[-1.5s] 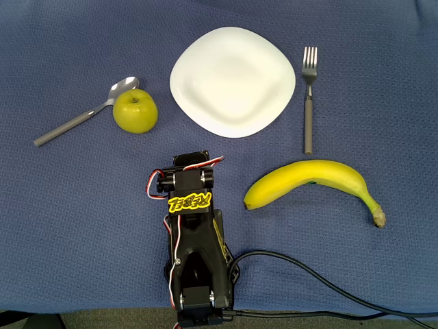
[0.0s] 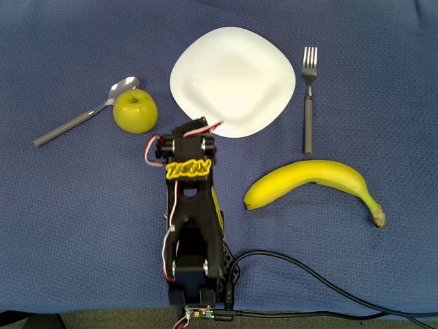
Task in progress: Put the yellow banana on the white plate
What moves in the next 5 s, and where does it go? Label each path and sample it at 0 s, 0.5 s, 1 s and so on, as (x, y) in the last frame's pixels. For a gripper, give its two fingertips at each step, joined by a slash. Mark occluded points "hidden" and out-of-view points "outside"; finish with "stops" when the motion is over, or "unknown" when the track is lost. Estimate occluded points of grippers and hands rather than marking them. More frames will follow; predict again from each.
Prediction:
black robot gripper: (188, 156)/(195, 153) (211, 141)/(218, 144) (234, 126)/(241, 134) (265, 139)/(277, 156) (290, 149)/(306, 175) (293, 153)/(312, 182) (294, 155)/(315, 186) (289, 152)/(306, 184) (289, 150)/(299, 186) (291, 152)/(298, 191) (295, 152)/(302, 192)

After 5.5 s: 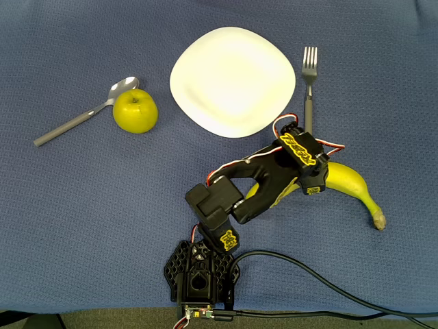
yellow banana: (313, 180) (310, 181) (293, 172) (262, 138) (237, 108) (231, 88) (231, 80) (227, 72) (232, 80) stops
black robot gripper: (295, 162)/(302, 188) (295, 164)/(298, 186) (277, 154)/(280, 178) (248, 121)/(251, 146) (224, 92)/(228, 116) (220, 73)/(224, 97) (220, 64)/(224, 87) (221, 60)/(226, 94) (226, 60)/(231, 97) (212, 104)/(218, 124) (197, 148)/(205, 151)

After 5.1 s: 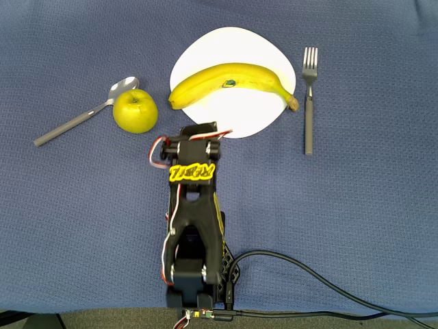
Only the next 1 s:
black robot gripper: (194, 156)/(202, 156) (192, 166)/(199, 166) (190, 176)/(196, 175)

